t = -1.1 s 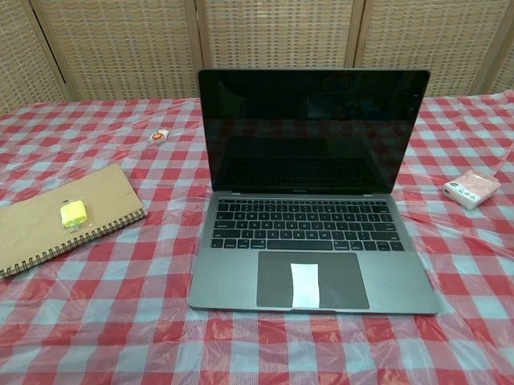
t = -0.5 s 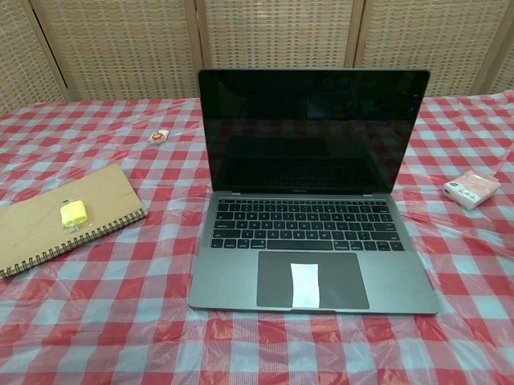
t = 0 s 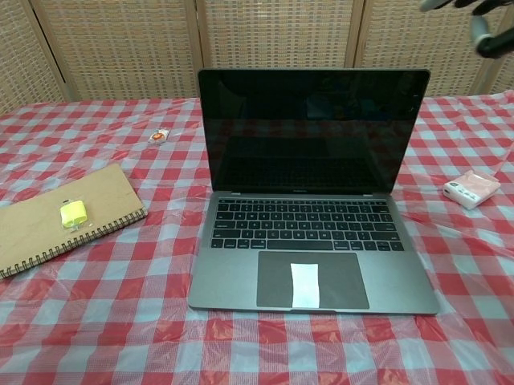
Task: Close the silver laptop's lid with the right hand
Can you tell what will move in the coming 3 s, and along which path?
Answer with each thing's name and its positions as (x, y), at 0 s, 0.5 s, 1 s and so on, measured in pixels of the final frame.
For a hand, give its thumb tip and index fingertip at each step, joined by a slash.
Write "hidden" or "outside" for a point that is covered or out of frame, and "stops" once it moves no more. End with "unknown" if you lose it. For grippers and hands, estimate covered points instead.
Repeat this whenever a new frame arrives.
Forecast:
silver laptop: (312, 192) (312, 192) (312, 196) (314, 218) (314, 246) (312, 253) (311, 253)
right robot hand: (478, 18)/(422, 8) (365, 51)/(329, 71) (359, 67)/(327, 83) (353, 100)/(319, 129) (359, 179)/(325, 212) (388, 248)/(357, 274) (411, 165)/(354, 171)

